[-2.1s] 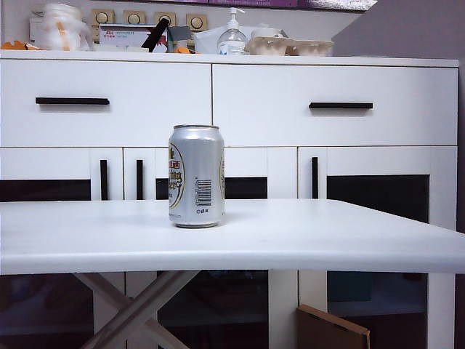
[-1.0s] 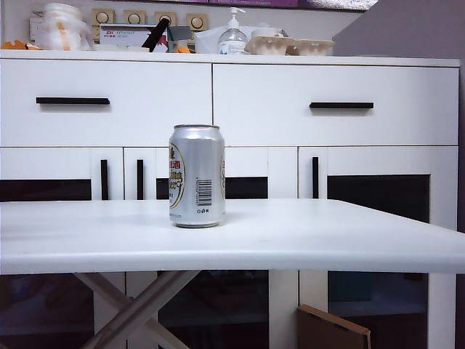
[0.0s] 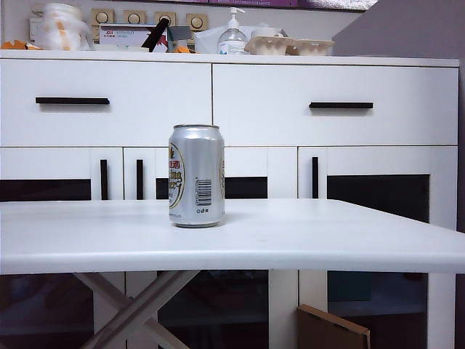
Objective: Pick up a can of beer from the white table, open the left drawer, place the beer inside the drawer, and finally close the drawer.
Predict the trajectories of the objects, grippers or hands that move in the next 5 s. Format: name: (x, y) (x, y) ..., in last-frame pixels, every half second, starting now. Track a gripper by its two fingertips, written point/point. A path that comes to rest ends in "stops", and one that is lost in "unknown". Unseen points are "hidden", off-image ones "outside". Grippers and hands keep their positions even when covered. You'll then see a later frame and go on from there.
silver beer can: (197, 176) (197, 176) (197, 176) (197, 176) (197, 176) (197, 176) (196, 176) (197, 176) (198, 175) (206, 107) (225, 39)
right gripper: outside outside (277, 18)/(294, 31) (239, 23)/(278, 52) (190, 62)/(236, 86) (159, 104)/(206, 119) (154, 170)/(199, 177) (155, 171)/(197, 177) (158, 175)/(191, 180) (166, 109)/(199, 120) outside

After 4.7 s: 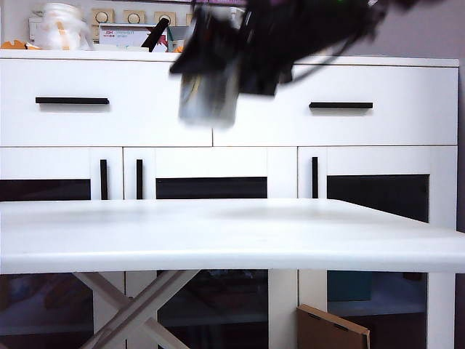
silver beer can: (211, 68) (234, 22) (247, 4) (254, 2) (254, 2) (255, 3) (256, 3) stops
left gripper: outside outside outside outside (51, 55)/(46, 83) (67, 68)/(65, 97) (78, 81)/(78, 109) (80, 89)/(79, 115) (79, 93)/(79, 110) (81, 96)/(81, 105) (82, 98)/(82, 103)

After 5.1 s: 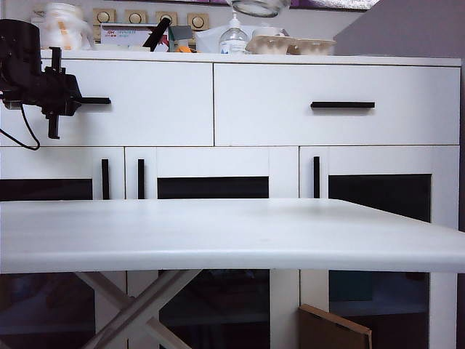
white drawer with black handle: (105, 103) (105, 102) (105, 98) (103, 92) (103, 84) (102, 75) (102, 70) stops
left gripper: (82, 98)/(82, 103) (76, 96)/(76, 101) (70, 92)/(69, 98) (55, 85)/(55, 92) (36, 75)/(35, 84) outside outside outside outside outside outside

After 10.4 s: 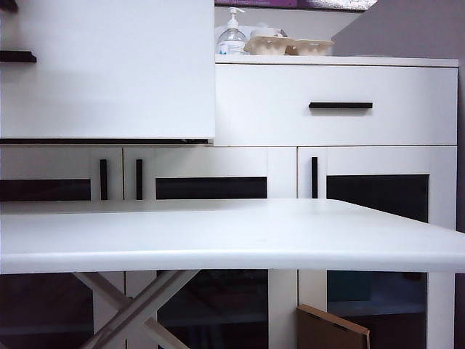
white drawer with black handle: (101, 66) (102, 74) (102, 80) (102, 84) (103, 90) (104, 96) (104, 100) stops
left gripper: (12, 11)/(17, 11) (34, 37)/(40, 37) (49, 55)/(56, 56) (61, 69)/(68, 69) (74, 72)/(81, 72) (82, 75)/(89, 75) (88, 81)/(95, 81) (90, 85)/(97, 85) (85, 84)/(91, 84) outside outside

